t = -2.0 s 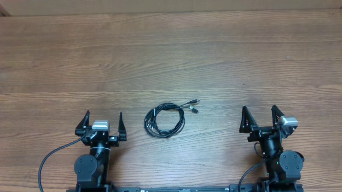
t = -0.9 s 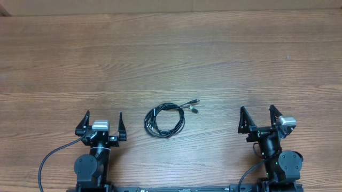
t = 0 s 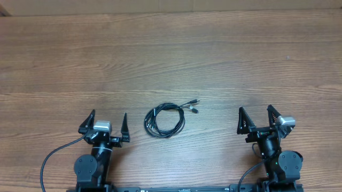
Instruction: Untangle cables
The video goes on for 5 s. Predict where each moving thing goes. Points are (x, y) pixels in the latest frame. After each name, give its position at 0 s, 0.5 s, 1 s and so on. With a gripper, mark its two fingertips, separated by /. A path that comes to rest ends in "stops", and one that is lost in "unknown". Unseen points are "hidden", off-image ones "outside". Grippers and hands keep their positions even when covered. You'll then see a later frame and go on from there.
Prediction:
black cable bundle: (167, 119) (167, 119) (167, 119) (167, 119) (167, 119) (167, 119) (167, 119) (167, 119) (169, 119) (173, 112) (181, 76)
robot's left gripper: (96, 111)/(125, 114) (98, 111)/(127, 115) (95, 111)/(125, 115) (89, 93)/(122, 98) (105, 67)/(134, 73) (128, 65)/(150, 66) (148, 96)/(165, 97) (157, 104)/(162, 106) (166, 104)/(170, 106) (162, 104)/(162, 104) (170, 63)/(170, 63)
robot's right gripper: (241, 107)/(266, 105) (241, 108)/(266, 105) (242, 107)/(268, 103) (250, 110)/(278, 105) (255, 92)/(285, 92) (245, 76)/(273, 80) (237, 79)/(263, 84) (237, 80)/(263, 86) (237, 83)/(263, 89) (234, 79)/(260, 84) (217, 63)/(232, 71)

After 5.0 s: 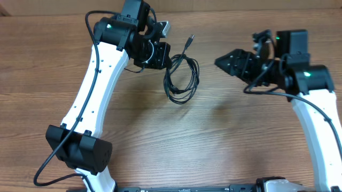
black cable bundle: (181, 76) (176, 78) (171, 80) (169, 81) (169, 81) (169, 81) (174, 84) (196, 77) (182, 79) (179, 76) (173, 74)
robot's left gripper: (170, 63)/(170, 63) (173, 61)/(173, 61) (167, 59)/(167, 59) (160, 96)/(166, 92) (164, 101)/(171, 90) (161, 103)/(168, 91) (165, 99)/(165, 99) (179, 75)/(179, 75) (168, 73)/(168, 73) (172, 74)/(172, 74) (160, 56)/(160, 56)
robot's right gripper: (217, 63)/(232, 71) (187, 64)/(196, 69) (187, 67)/(198, 73) (221, 72)/(238, 81) (221, 74)/(239, 83) (221, 76)/(240, 85) (221, 76)/(241, 85) (203, 62)/(218, 66) (185, 68)/(194, 71) (178, 68)/(181, 69) (180, 78)/(183, 79)

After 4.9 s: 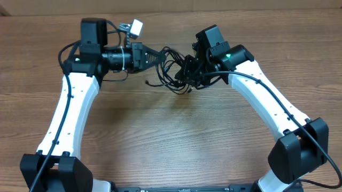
black cable bundle: (174, 72) (170, 83) (169, 84) (169, 82) (169, 79) (165, 84) (161, 88) (153, 88) (154, 89) (162, 82) (172, 72)
robot's left gripper: (164, 57)/(164, 57) (162, 74)/(162, 74) (160, 68)/(160, 68) (160, 69)/(160, 69) (152, 69)/(152, 69) (159, 47)/(159, 47) (157, 74)/(157, 73) (141, 73)/(141, 73) (142, 73)/(142, 73) (155, 69)/(155, 69) (171, 60)/(171, 60)
robot's right gripper: (178, 78)/(181, 79) (198, 76)/(203, 78) (168, 80)/(177, 83) (162, 75)/(162, 75) (193, 80)/(193, 80) (196, 87)/(209, 90) (179, 88)/(195, 82) (157, 93)/(171, 96) (159, 94)/(162, 95) (179, 67)/(179, 67) (173, 72)/(173, 72)

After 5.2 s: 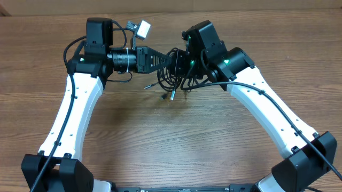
black cable bundle: (172, 73) (173, 70) (174, 75) (179, 77) (188, 75) (194, 74) (194, 72) (203, 73) (197, 72) (192, 74) (193, 74)
robot's left gripper: (172, 60)/(172, 60) (173, 54)/(173, 54) (171, 52)/(171, 52) (165, 53)/(168, 49) (181, 66)/(188, 69) (184, 66)/(184, 66) (160, 69)/(160, 69) (156, 71)/(162, 72) (181, 76)/(187, 79) (121, 92)/(121, 92) (137, 89)/(138, 89)
robot's right gripper: (169, 67)/(169, 67) (197, 61)/(214, 64) (169, 75)/(179, 68) (164, 75)/(164, 75) (187, 66)/(187, 66) (193, 63)/(193, 63) (204, 60)/(204, 60) (205, 60)/(205, 60) (197, 65)/(197, 65) (210, 67)/(210, 67) (201, 64)/(201, 64)

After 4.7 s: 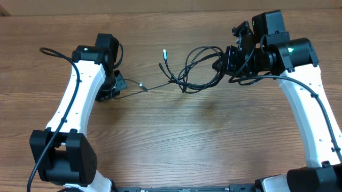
black cable bundle: (191, 74) (194, 73) (193, 75) (192, 77) (195, 79) (174, 76) (163, 81) (155, 87) (149, 80) (150, 80) (156, 79)
robot's left gripper: (111, 97)/(112, 97) (149, 65)/(156, 65) (170, 75)/(177, 75) (180, 68)/(188, 73) (189, 70)/(196, 76) (180, 69)/(180, 69) (165, 65)/(165, 65) (154, 60)/(154, 60) stops
robot's right gripper: (216, 66)/(216, 66) (198, 61)/(198, 61) (202, 58)/(202, 58) (205, 55)/(205, 55) (202, 56)/(202, 56) (219, 52)/(223, 58) (194, 69)/(211, 74) (164, 83)/(176, 77) (154, 71)/(157, 71) (158, 64)/(172, 63) (175, 77)/(187, 78)

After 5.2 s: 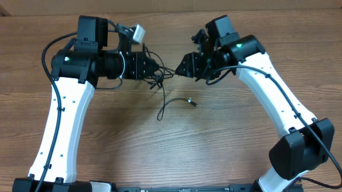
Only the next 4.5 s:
black cable bundle: (160, 78) (168, 84) (166, 83) (167, 80) (168, 79) (168, 81) (167, 90) (175, 89) (182, 84) (185, 83)
robot's left gripper: (158, 67)/(158, 67) (167, 71)/(167, 71) (154, 70)/(155, 70) (115, 81)/(115, 81) (124, 75)/(125, 75) (162, 46)/(162, 46) (149, 53)/(149, 53) (150, 57)/(152, 53) (162, 82)/(174, 80) (177, 84)/(185, 82)
robot's right gripper: (178, 72)/(191, 74) (180, 88)/(185, 77) (184, 84)/(184, 84) (240, 54)/(240, 54) (235, 52)/(246, 55) (191, 63)/(206, 63) (165, 73)/(171, 63) (157, 70)/(157, 70) (192, 45)/(192, 45) (194, 47)/(194, 47)

